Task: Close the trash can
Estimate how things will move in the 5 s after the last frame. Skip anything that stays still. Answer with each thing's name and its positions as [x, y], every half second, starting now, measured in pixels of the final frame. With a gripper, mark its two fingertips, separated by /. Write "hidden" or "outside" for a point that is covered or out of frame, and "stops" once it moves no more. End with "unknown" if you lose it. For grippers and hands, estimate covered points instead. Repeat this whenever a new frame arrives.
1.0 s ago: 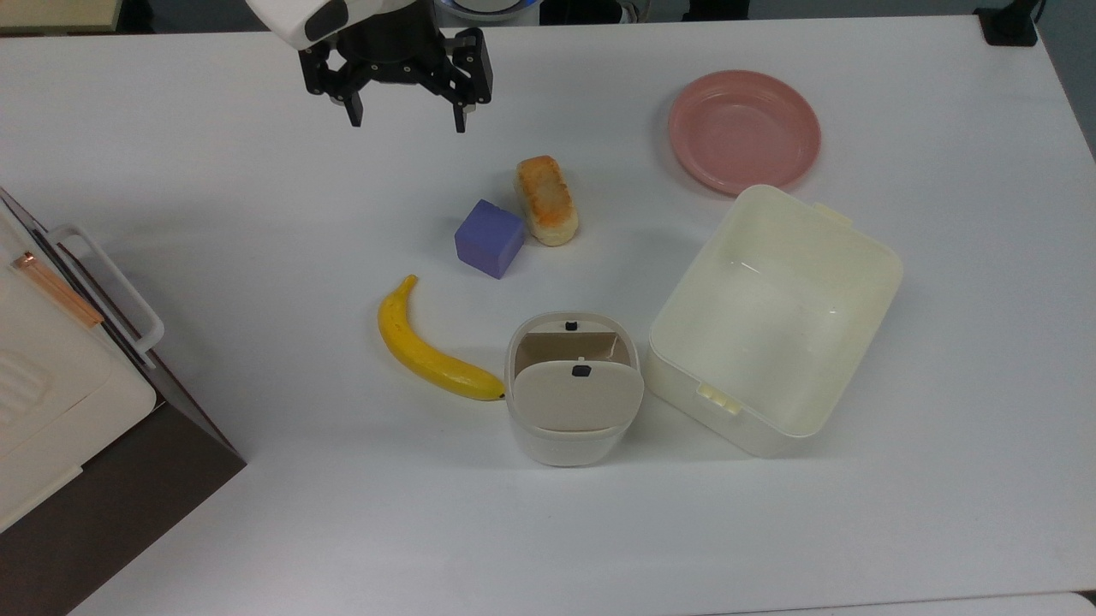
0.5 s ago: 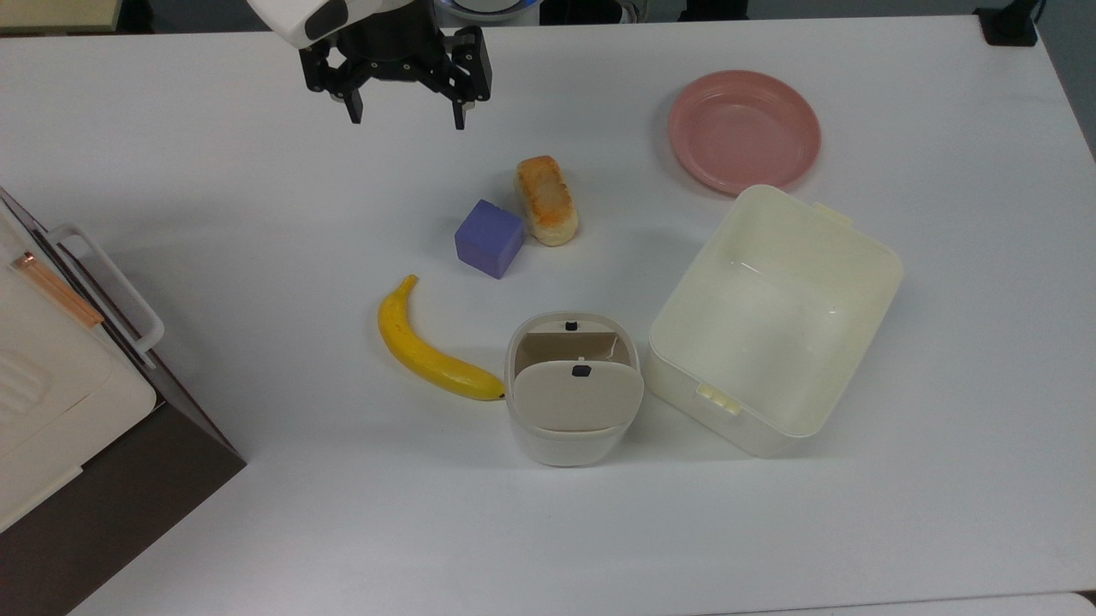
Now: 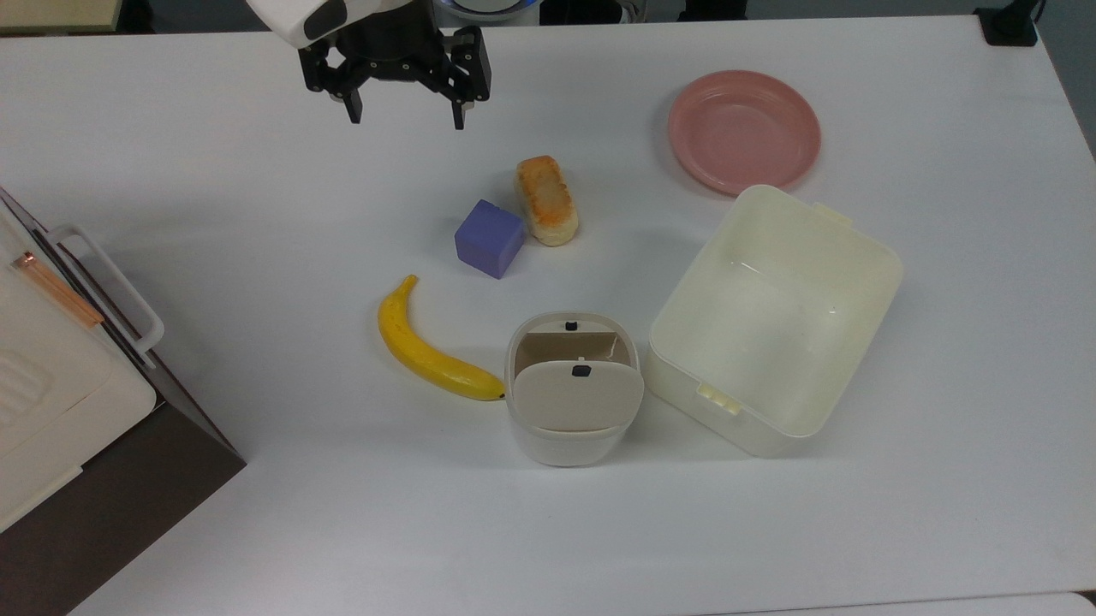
white trash can lid: [577, 395] [577, 395] [577, 395] [577, 395] [577, 395] [577, 395] [577, 395] [577, 388] [576, 373] stops
gripper: [362, 117]/[456, 123] [353, 117]/[447, 122] [361, 139]/[421, 139] [404, 244]/[405, 244] [449, 343]/[450, 343] [512, 385]/[513, 385] [592, 386]/[593, 386] [593, 382]/[594, 382] [591, 346]/[592, 346] [587, 339]/[588, 339] [583, 342]/[584, 342]

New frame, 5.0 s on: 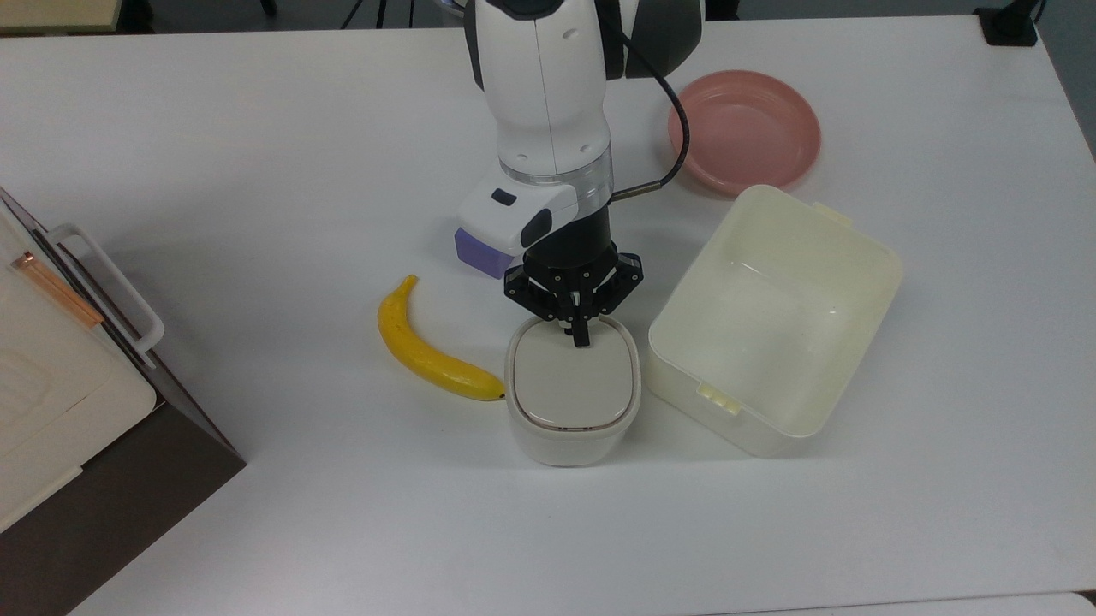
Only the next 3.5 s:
gripper: [583, 342]/[584, 342] [554, 310]/[555, 310] [438, 131]/[486, 127] [385, 114]/[478, 110] [368, 107]/[462, 106] [357, 97]/[452, 97] [356, 92]/[449, 92] [368, 85]/[459, 84]

